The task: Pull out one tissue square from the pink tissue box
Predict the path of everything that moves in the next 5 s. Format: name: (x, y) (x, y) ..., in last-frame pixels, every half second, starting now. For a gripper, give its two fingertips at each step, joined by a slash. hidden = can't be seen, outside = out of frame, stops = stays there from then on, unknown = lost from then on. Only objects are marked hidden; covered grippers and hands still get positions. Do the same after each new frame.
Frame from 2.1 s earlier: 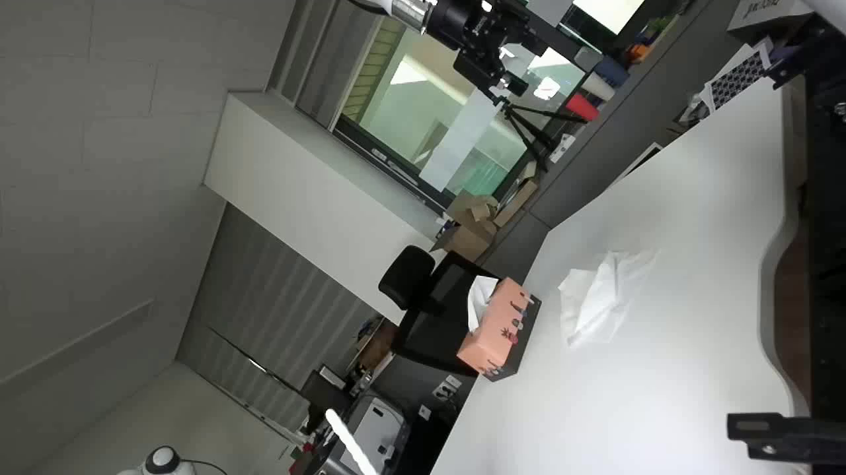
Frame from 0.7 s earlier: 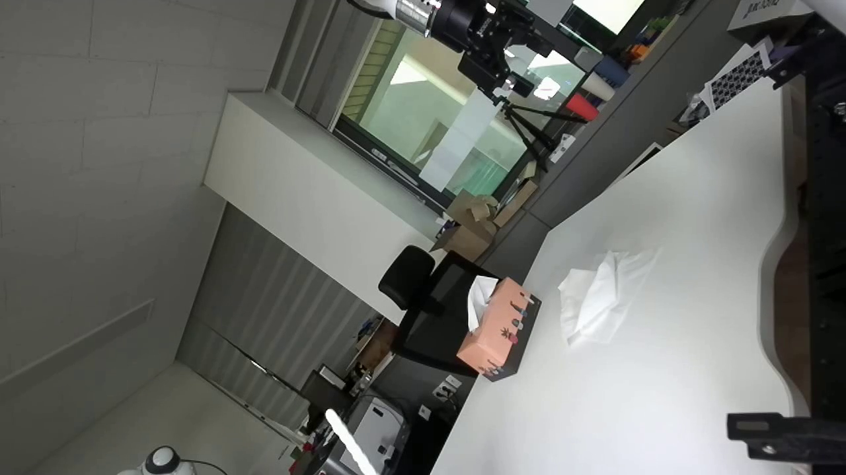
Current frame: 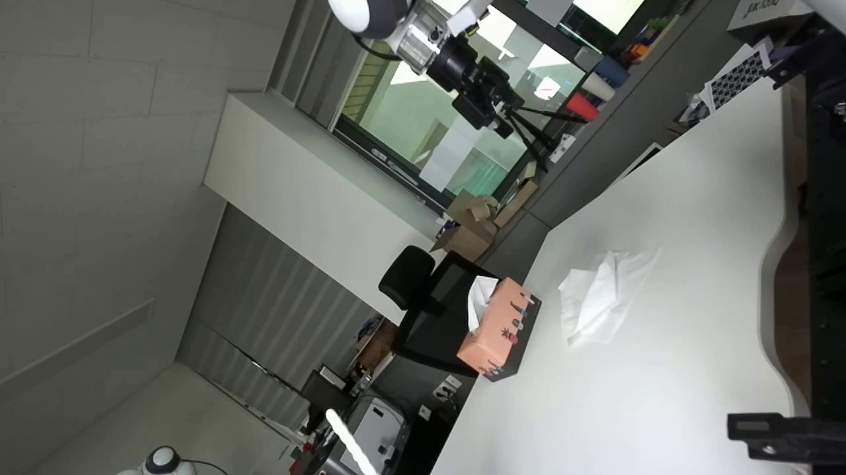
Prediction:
black robot gripper: (509, 133)/(521, 104) (491, 186)/(497, 160) (485, 212)/(492, 186) (485, 212)/(492, 186) (481, 218)/(486, 193) (472, 230)/(474, 213) (465, 243)/(464, 234) (464, 247)/(463, 239) (464, 247)/(463, 239) (465, 251)/(464, 243) (464, 270)/(468, 263)

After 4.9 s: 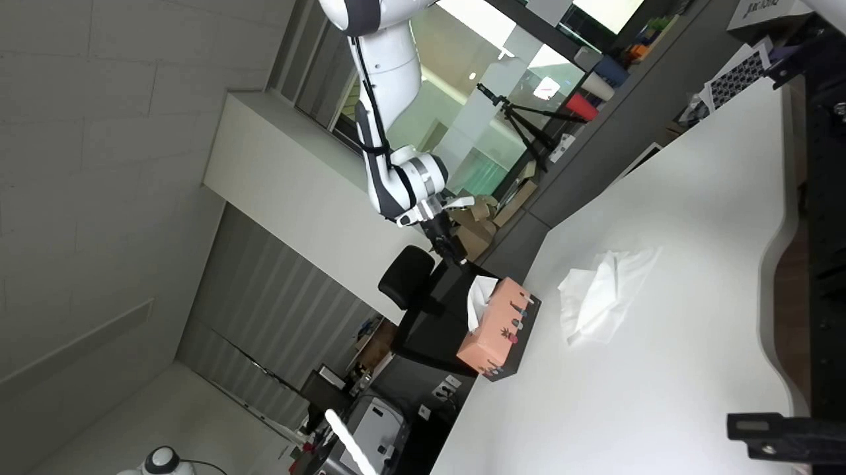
white tissue: (482, 302) (482, 302) (482, 302) (482, 302) (479, 300) (470, 291) (462, 270) (480, 221) (507, 206) (515, 233) (520, 240)
black robot gripper: (463, 268)/(467, 261) (474, 280)/(478, 271) (479, 290)/(483, 281) (476, 295)/(478, 293) (472, 291)/(474, 289) (454, 271)/(457, 269) (443, 237)/(446, 235) (461, 198)/(464, 195) (480, 195)/(483, 193) (489, 213)/(492, 211) (492, 220)/(494, 218)

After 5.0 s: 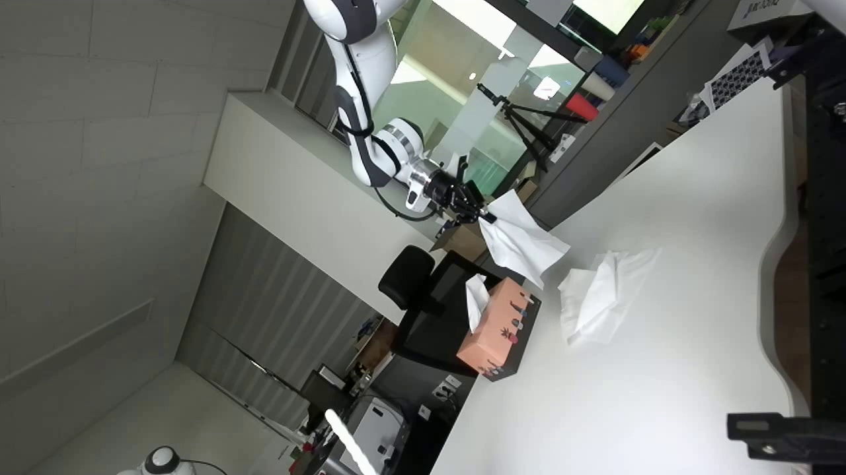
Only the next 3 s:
white tissue: (520, 240) (538, 246) (562, 255) (570, 271) (568, 284) (539, 283) (549, 297)
black robot gripper: (492, 220)/(494, 218) (509, 226)/(512, 224) (533, 236)/(535, 234) (550, 246)/(553, 244) (541, 260)/(548, 253) (491, 269)/(514, 254) (474, 263)/(495, 239)

